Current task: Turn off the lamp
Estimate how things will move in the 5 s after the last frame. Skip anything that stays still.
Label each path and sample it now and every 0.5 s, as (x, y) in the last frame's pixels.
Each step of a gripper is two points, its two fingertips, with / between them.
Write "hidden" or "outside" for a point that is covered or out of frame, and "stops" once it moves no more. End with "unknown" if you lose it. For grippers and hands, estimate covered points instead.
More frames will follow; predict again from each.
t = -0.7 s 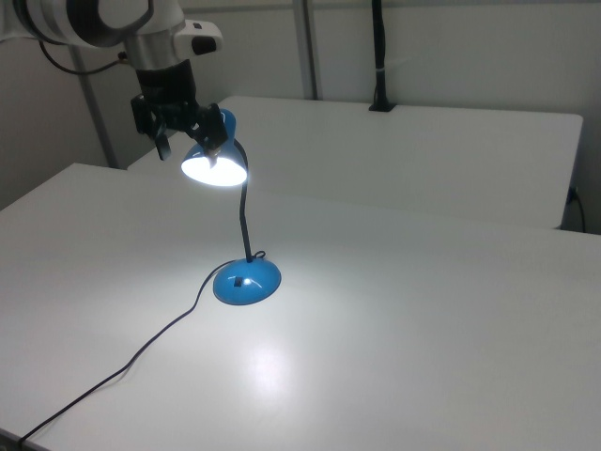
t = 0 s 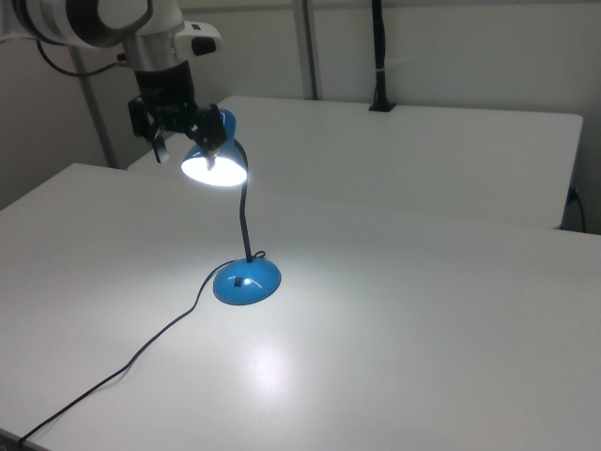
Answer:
gripper: (211, 169)/(167, 161) (199, 200)/(147, 200) (189, 257)/(175, 257) (221, 274)/(220, 274) (239, 275)/(238, 275) (242, 280)/(242, 280) (238, 288)/(238, 288) (239, 288)/(239, 288) (219, 295)/(218, 295) (203, 247)/(174, 246) (180, 186)/(136, 180)

